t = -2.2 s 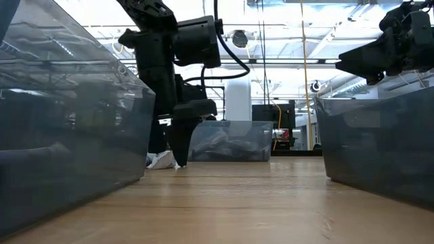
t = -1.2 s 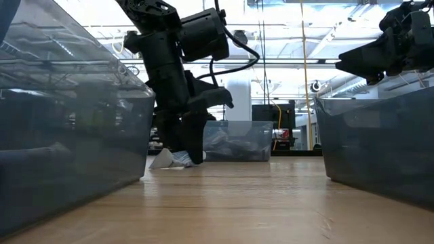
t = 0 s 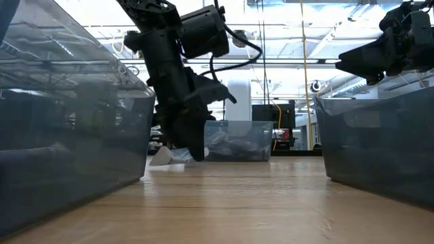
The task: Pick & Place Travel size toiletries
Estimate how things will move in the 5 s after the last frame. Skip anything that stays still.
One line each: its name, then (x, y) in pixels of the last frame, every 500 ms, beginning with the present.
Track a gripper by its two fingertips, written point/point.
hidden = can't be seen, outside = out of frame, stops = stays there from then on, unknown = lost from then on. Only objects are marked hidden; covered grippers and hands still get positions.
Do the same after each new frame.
white tube with blue label: (177, 156) (179, 110) (153, 41) (127, 10) (99, 12) (71, 13) (62, 18) hidden hidden hidden hidden
robot's left gripper: (199, 153)/(205, 152) (203, 110)/(209, 107) (190, 39)/(193, 30) outside outside (92, 9)/outside (99, 15)/outside (114, 36)/outside (129, 78)/(144, 58) (121, 114)/(143, 110) (108, 157)/(132, 161)

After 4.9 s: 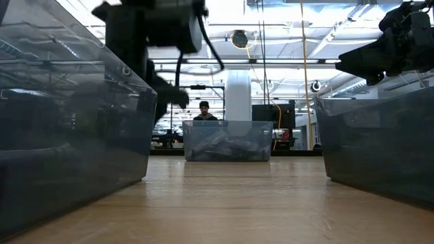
pale toiletry tube with white cap: hidden hidden hidden hidden (143, 158) (145, 158) (145, 158) (147, 128) (143, 77) (94, 24) (59, 5)
robot's left gripper: (113, 148)/(137, 150) (108, 162)/(132, 167) (107, 163)/(131, 168) (116, 165)/(127, 168) (138, 167)/(142, 167) (140, 166)/(144, 167) (140, 166)/(144, 167) (142, 133)/(146, 133) (146, 78)/(150, 76) (145, 4)/outside outside

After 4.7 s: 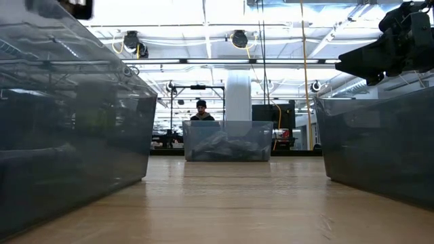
pale toiletry tube with white cap: (62, 2) (54, 8) (40, 44) (51, 166) stops
robot's left gripper: outside outside (62, 46)/(63, 32) (37, 48)/outside outside outside outside outside outside outside (101, 9)/outside

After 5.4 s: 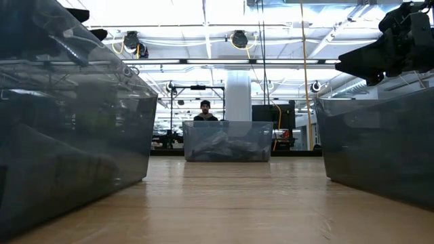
robot's left gripper: (105, 21)/(88, 3) (108, 40)/(91, 25) (109, 50)/(94, 37) stops

